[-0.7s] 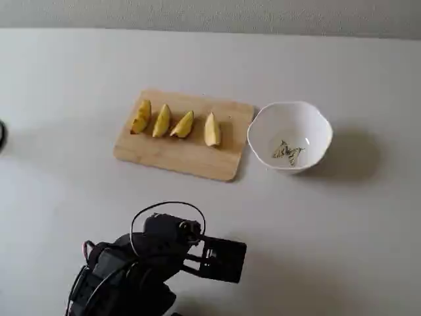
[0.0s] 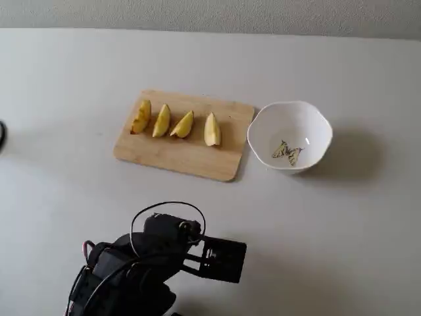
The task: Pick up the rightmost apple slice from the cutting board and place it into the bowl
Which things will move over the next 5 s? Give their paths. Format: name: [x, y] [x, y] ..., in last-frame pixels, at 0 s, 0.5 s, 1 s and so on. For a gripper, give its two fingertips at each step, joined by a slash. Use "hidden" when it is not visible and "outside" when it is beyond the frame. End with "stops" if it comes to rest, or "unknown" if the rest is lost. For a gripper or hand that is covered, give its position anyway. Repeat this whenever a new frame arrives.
red-skinned apple slice: [212, 130] [212, 130] [212, 130] [212, 130] [212, 130] [213, 130] [221, 132] [229, 133] [232, 133] [234, 121] [236, 103]
black robot gripper: [195, 242]/[191, 237] [195, 242]/[191, 237] [194, 242]/[191, 236] [191, 239]/[188, 233] [192, 202]/[185, 195] [203, 159]/[190, 148] [219, 149]/[203, 139] [235, 140]/[216, 130] [239, 142]/[223, 127] [240, 132]/[227, 116] [240, 113]/[229, 98]

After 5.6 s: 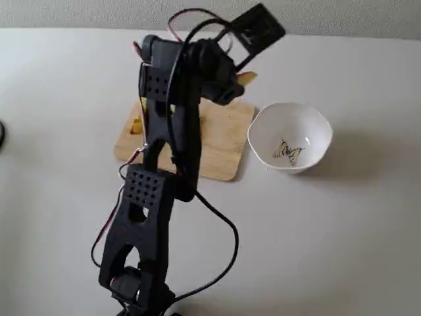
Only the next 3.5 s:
red-skinned apple slice: [239, 80] [280, 105] [293, 134] [287, 154] stops
black robot gripper: [241, 91]/[232, 76] [285, 115]/[277, 101] [305, 133]/[296, 114] [295, 121]/[280, 107] [187, 79]/[168, 72] [116, 164]/[105, 156] [145, 216]/[137, 209] [172, 237]/[167, 231]

